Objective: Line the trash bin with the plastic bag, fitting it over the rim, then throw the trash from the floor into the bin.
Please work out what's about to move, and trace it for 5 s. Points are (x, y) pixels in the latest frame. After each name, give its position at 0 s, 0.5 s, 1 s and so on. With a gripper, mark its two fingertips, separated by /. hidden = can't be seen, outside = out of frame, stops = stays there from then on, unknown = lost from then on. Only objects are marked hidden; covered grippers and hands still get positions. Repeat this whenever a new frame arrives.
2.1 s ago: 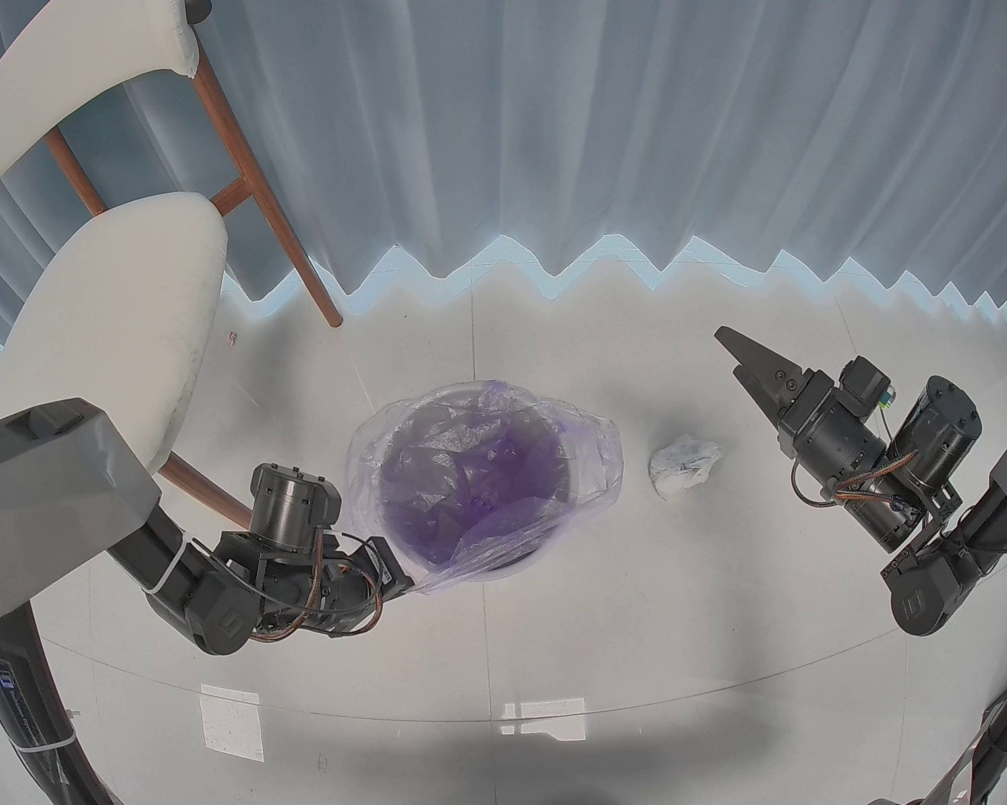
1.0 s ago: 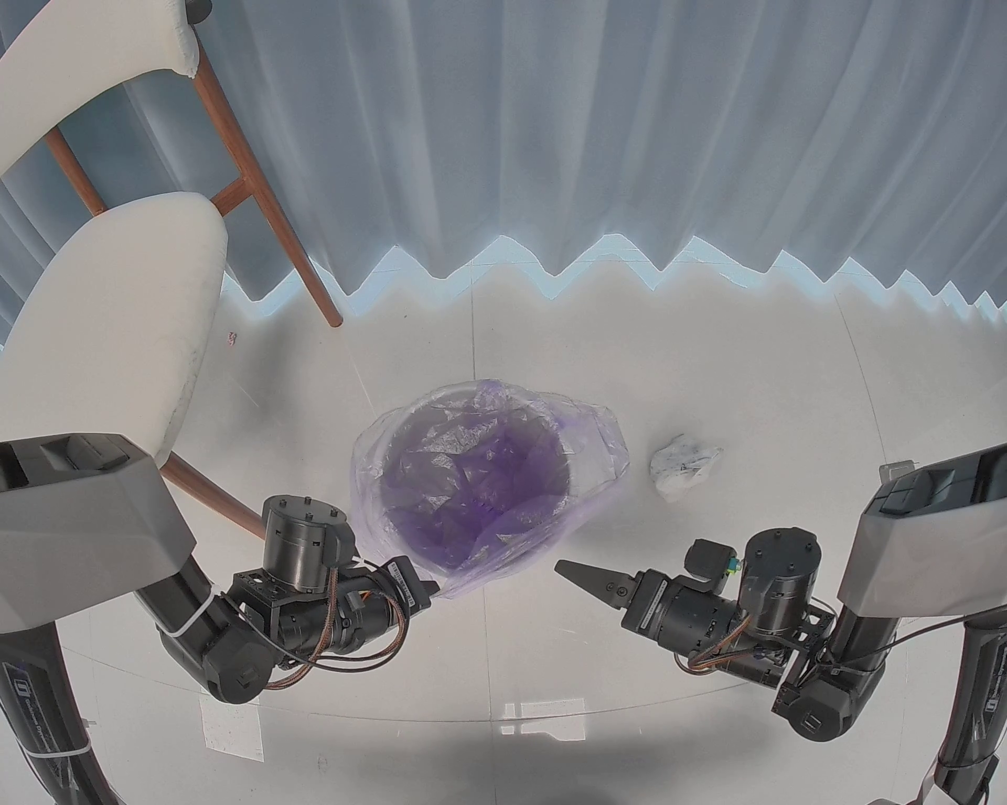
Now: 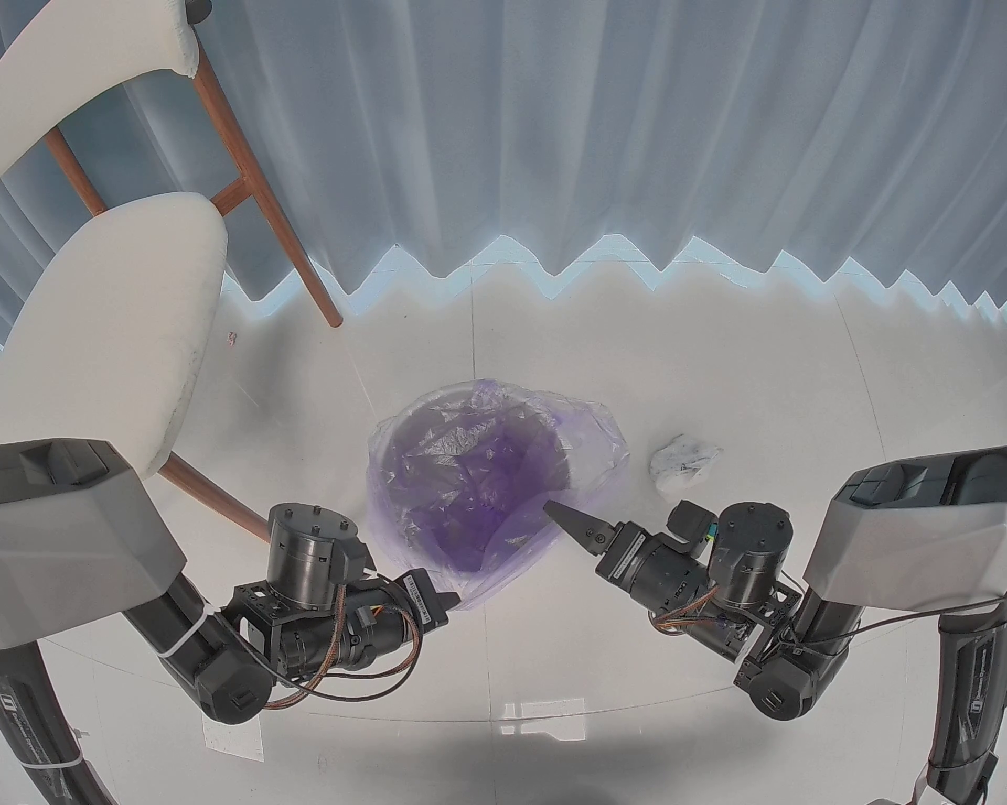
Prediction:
robot's left gripper: (454, 601)/(457, 600) (458, 600)/(462, 598) (459, 600)/(462, 598) (459, 606)/(462, 605) (455, 614)/(458, 612) (447, 636)/(450, 635) (434, 632)/(437, 630) (420, 606)/(423, 605) (420, 620)/(423, 618) (401, 635)/(457, 606) (318, 568)/(373, 543)
robot's right gripper: (548, 513)/(590, 541) (526, 516)/(571, 544) (523, 516)/(566, 545) (545, 526)/(549, 529) (553, 549)/(556, 551) (556, 583)/(559, 584) (562, 589)/(565, 591) (561, 570)/(564, 572) (543, 580)/(589, 600) (564, 583)/(606, 605) (578, 560)/(614, 587)

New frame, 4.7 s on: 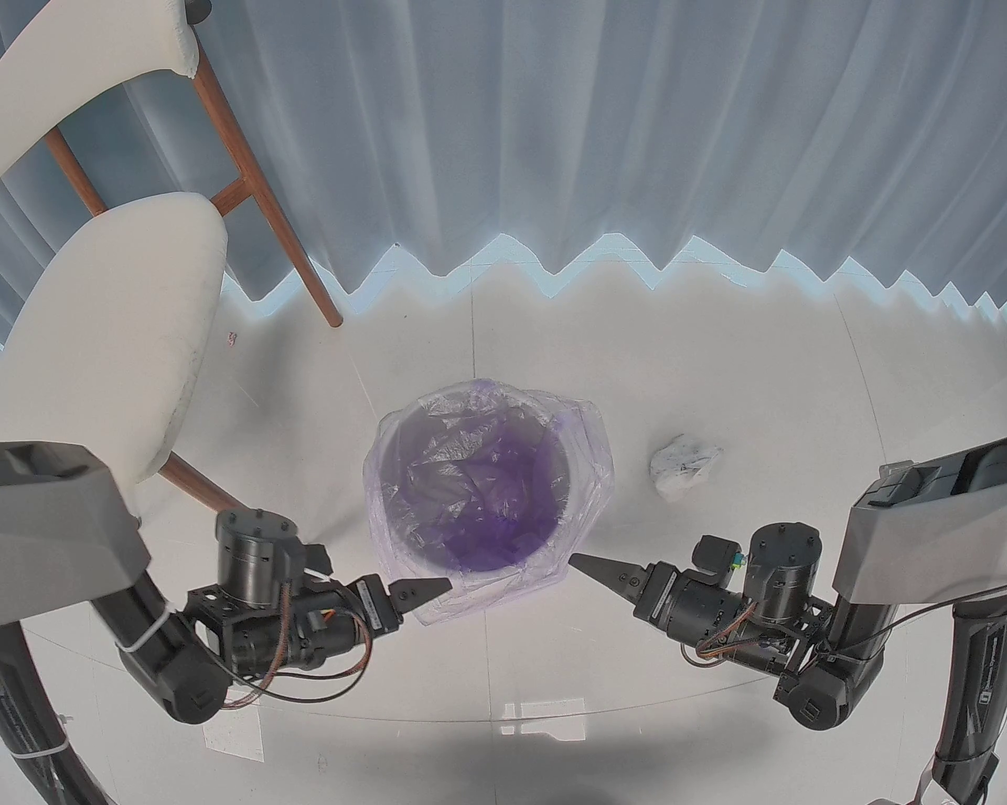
robot's left gripper: (389, 615)/(448, 587) (305, 561)/(358, 539) (330, 547)/(381, 527) (363, 539)/(367, 537) (365, 543)/(370, 541) (347, 542)/(399, 521) (373, 533)/(375, 532) (355, 533)/(357, 531) (356, 554)/(359, 553) (339, 571)/(384, 549) (325, 516)/(371, 497)
robot's right gripper: (573, 568)/(611, 593) (575, 563)/(612, 589) (572, 569)/(609, 595) (570, 568)/(608, 594) (570, 569)/(608, 595) (567, 573)/(606, 598) (567, 573)/(606, 599) (567, 574)/(607, 598) (565, 570)/(606, 595) (568, 561)/(608, 587) (595, 489)/(630, 521)

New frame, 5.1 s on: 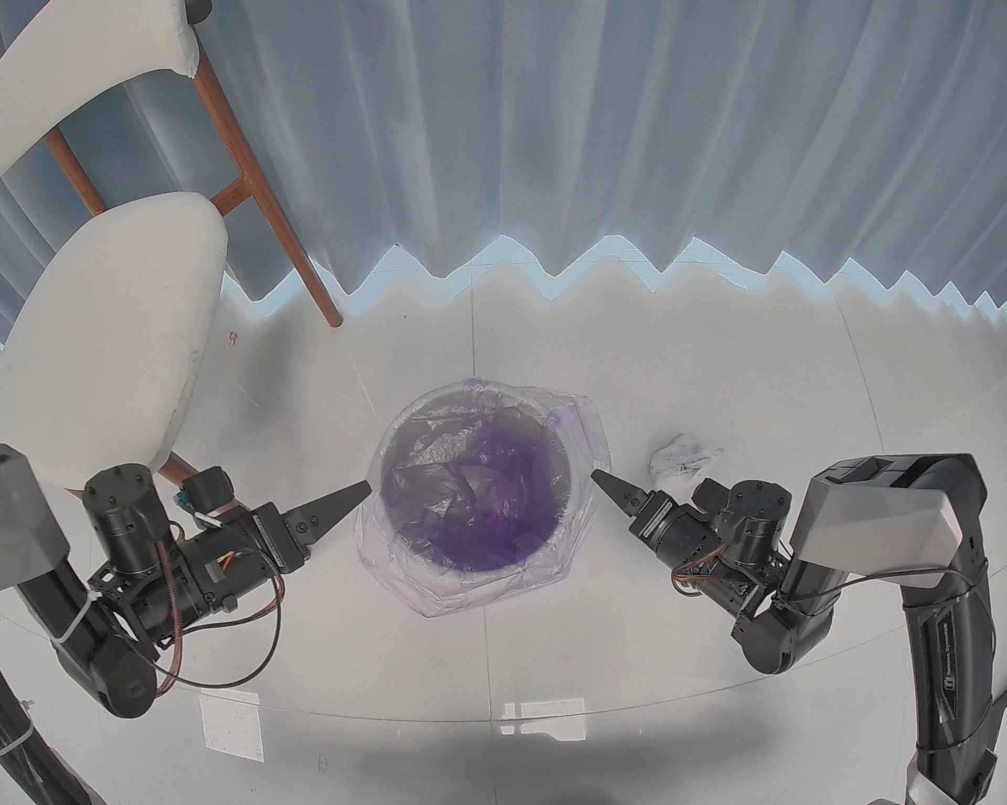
purple plastic bag: (481, 495) (481, 495) (481, 495) (481, 495) (481, 495) (481, 495) (481, 495) (481, 495) (481, 495) (466, 495) (429, 496)
crumpled white trash: (683, 465) (683, 465) (683, 465) (683, 465) (683, 465) (683, 465) (683, 465) (683, 465) (683, 465) (670, 466) (639, 466)
robot's left gripper: (320, 504)/(364, 488) (297, 475)/(341, 477) (300, 478)/(345, 482) (309, 489)/(355, 495) (315, 495)/(362, 504) (319, 494)/(370, 510) (316, 467)/(364, 502) (302, 378)/(339, 408) (297, 345)/(345, 394) (318, 388)/(359, 450) (293, 406)/(314, 490)
robot's right gripper: (595, 481)/(629, 512) (586, 482)/(620, 507) (579, 481)/(611, 502) (595, 504)/(598, 505) (597, 518)/(599, 519) (592, 503)/(630, 525) (633, 472)/(664, 510) (702, 338)/(683, 419) (765, 306)/(711, 400) (660, 583)/(671, 521) (626, 682)/(654, 611)

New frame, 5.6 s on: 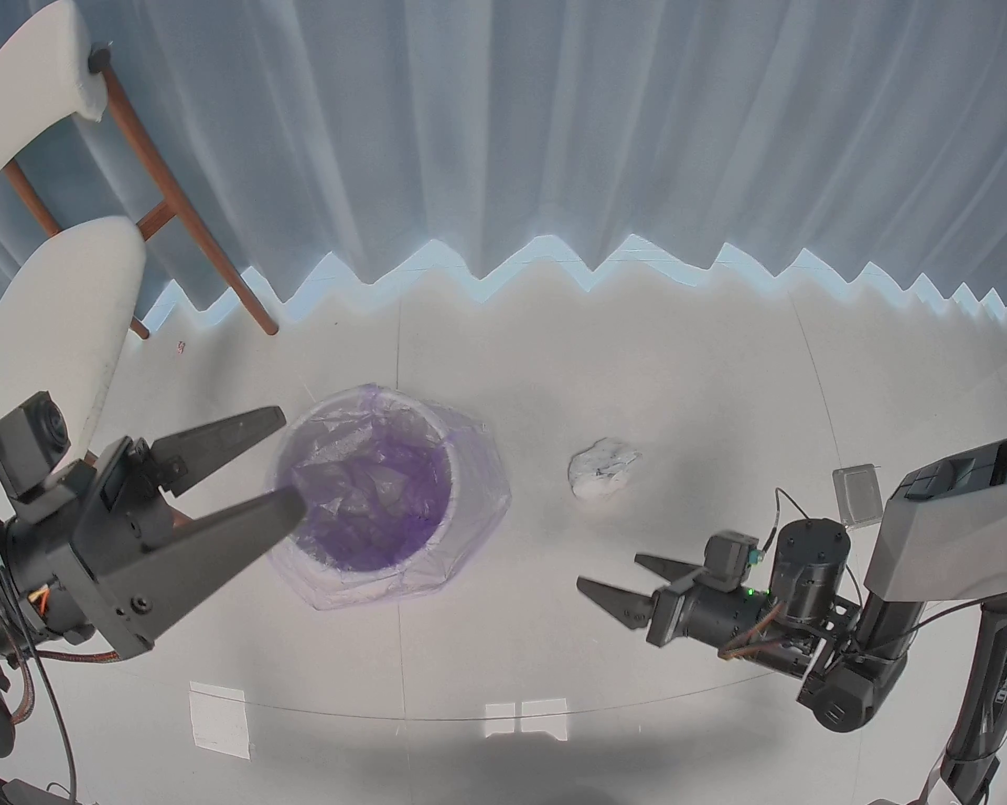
purple plastic bag: (384, 497) (348, 523) (334, 554) (334, 590) (334, 626) (332, 622) (332, 610) (333, 599) (335, 579) stops
crumpled white trash: (601, 467) (576, 491) (567, 518) (568, 547) (569, 576) (568, 572) (567, 562) (565, 552) (563, 537) (561, 523) (564, 498)
robot's left gripper: (278, 413)/(292, 499) (214, 418)/(203, 511) (165, 393)/(124, 494) (148, 373)/(94, 472) (148, 389)/(52, 509) (141, 376)/(34, 472) (115, 319)/(62, 341) (120, 331)/(63, 326) (115, 333)/(55, 329) (113, 333)/(49, 332) (115, 339)/(54, 339)
robot's right gripper: (583, 585)/(638, 564) (553, 548)/(615, 541) (580, 555)/(640, 551) (579, 566)/(637, 567) (573, 562)/(625, 580) (570, 557)/(622, 578) (549, 550)/(603, 569) (545, 547)/(598, 566) (538, 529)/(590, 551) (570, 541)/(574, 543) (573, 522)/(577, 524)

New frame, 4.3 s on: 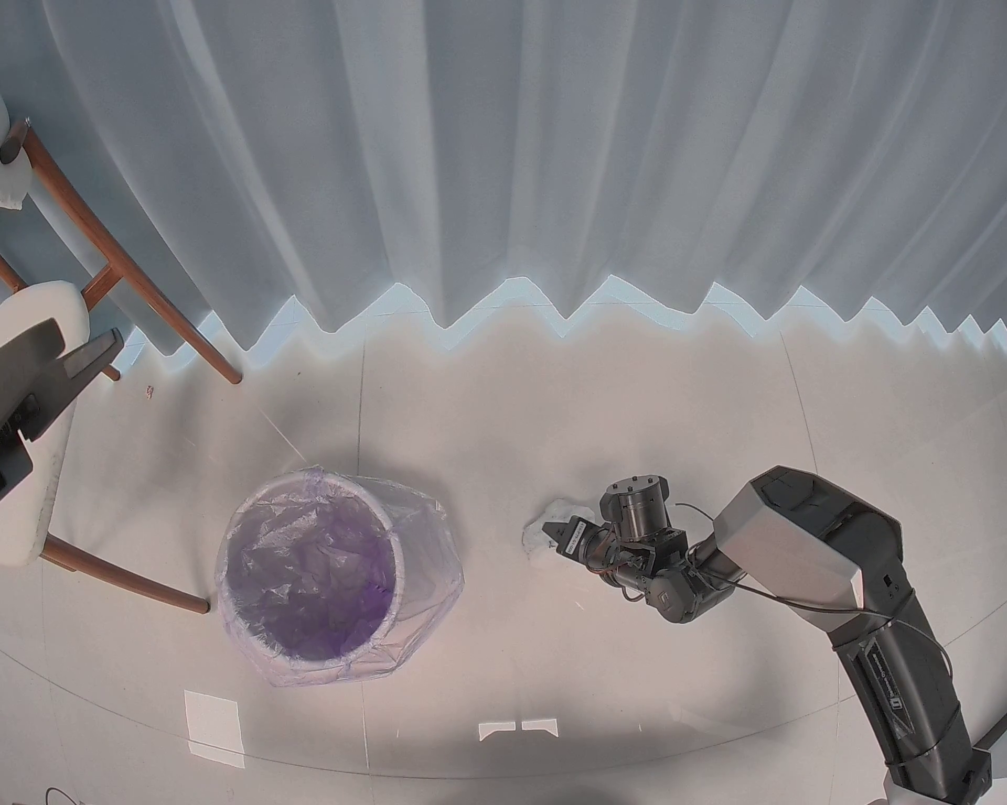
purple plastic bag: (335, 575) (335, 575) (335, 575) (335, 575) (344, 575) (386, 577) (443, 582) (478, 587) (499, 590) stops
crumpled white trash: (560, 533) (563, 508) (566, 483) (575, 435) (577, 380) (544, 405) (514, 484) (513, 557) (510, 608) (520, 607) (526, 607)
robot's left gripper: (113, 333)/(49, 331) (112, 334)/(51, 331) (124, 360)/(71, 374) (161, 410)/(128, 444) (195, 445)/(185, 477) (202, 452)/(197, 485) (198, 441)/(198, 485) (174, 430)/(158, 485) (180, 441)/(163, 503) (187, 451)/(173, 516) (189, 453)/(174, 521)
robot's right gripper: (547, 531)/(582, 547) (572, 539)/(575, 541) (587, 508)/(591, 510) (624, 442)/(627, 444) (618, 441)/(621, 443) (597, 440)/(600, 441) (553, 526)/(556, 526) (557, 583)/(561, 583) (551, 628)/(555, 627) (526, 627)/(574, 614) (515, 618)/(580, 602)

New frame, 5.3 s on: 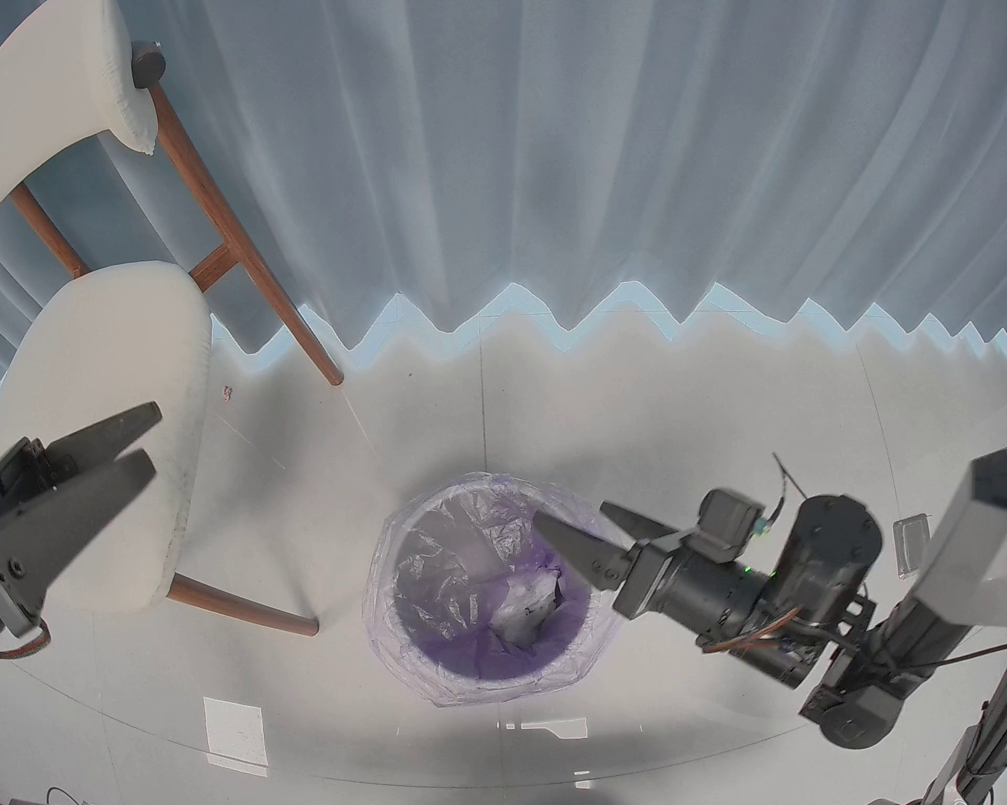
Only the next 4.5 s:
robot's left gripper: (151, 406)/(138, 459) (36, 435)/(12, 501) (42, 621)/(88, 751) (63, 666)/(135, 721) (52, 673)/(131, 722) (61, 678)/(141, 734) (38, 671)/(113, 709) (66, 680)/(145, 738) stops
robot's right gripper: (540, 524)/(604, 514) (764, 453)/(802, 443) (973, 579)/(991, 526) (922, 715)/(975, 640) (941, 685)/(995, 636) (937, 690)/(990, 640) (934, 696)/(985, 645) (929, 703)/(981, 646) (919, 721)/(972, 652) (933, 690)/(986, 644)

